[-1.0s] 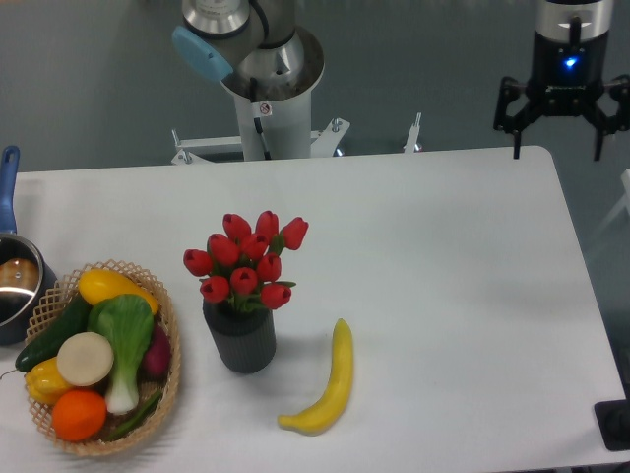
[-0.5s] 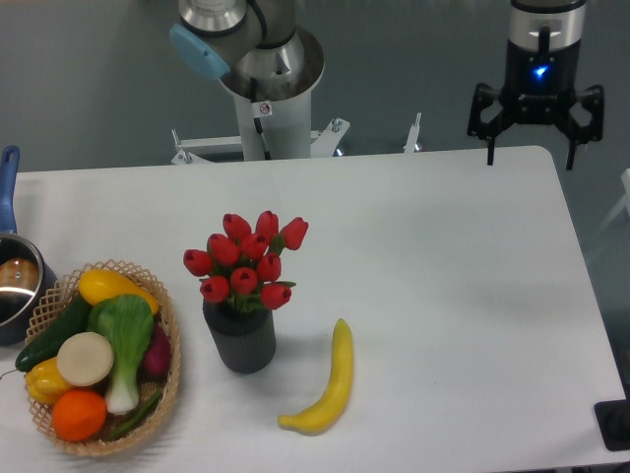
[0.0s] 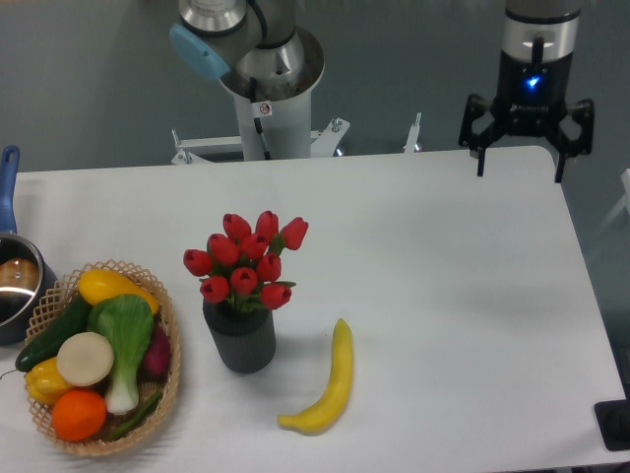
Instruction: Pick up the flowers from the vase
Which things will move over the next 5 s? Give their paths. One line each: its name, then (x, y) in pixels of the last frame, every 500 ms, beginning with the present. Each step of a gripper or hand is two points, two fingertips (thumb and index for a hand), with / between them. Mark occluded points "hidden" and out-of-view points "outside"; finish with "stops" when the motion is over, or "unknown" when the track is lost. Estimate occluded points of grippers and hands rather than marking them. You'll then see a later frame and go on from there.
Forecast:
red tulip bouquet: (245, 270) (245, 270) (245, 270) (245, 270) (245, 270) (245, 270) (240, 274) (230, 278) (224, 280) (227, 280) (229, 280)
gripper: (552, 174)/(481, 169) (519, 206)/(454, 198) (435, 237)/(378, 217) (346, 241)/(297, 213) (303, 241)/(256, 209) (300, 258)/(254, 225) (290, 280)/(246, 244) (272, 283)/(229, 244) (267, 302)/(225, 259) (261, 310)/(220, 265) (260, 307)/(220, 263)

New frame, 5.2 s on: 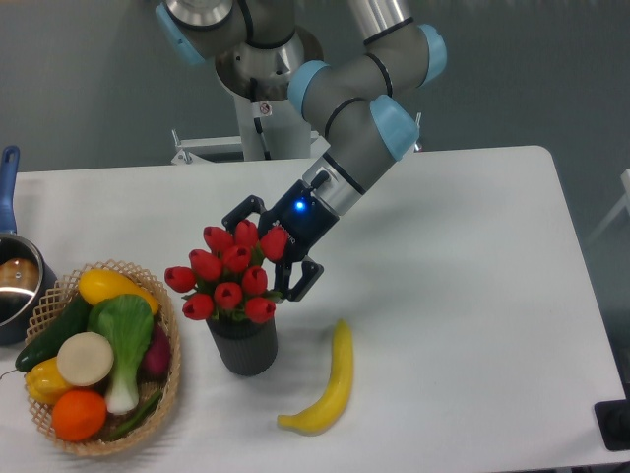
red tulip bouquet: (230, 280) (231, 280) (231, 280) (228, 281) (224, 281) (221, 279) (221, 265) (215, 240) (218, 215) (236, 178) (300, 141)
human hand: outside outside outside outside outside outside outside outside (222, 388)/(282, 360) (218, 368)/(280, 341) (210, 365)/(272, 337)
gripper: (259, 304)/(220, 260) (255, 305)/(218, 258) (251, 311)/(216, 264) (249, 312)/(214, 264) (238, 308)/(216, 278) (237, 303)/(220, 280) (239, 294)/(221, 270) (232, 265)/(212, 240) (232, 245)/(209, 220) (264, 214)/(236, 188) (304, 173)/(269, 147)

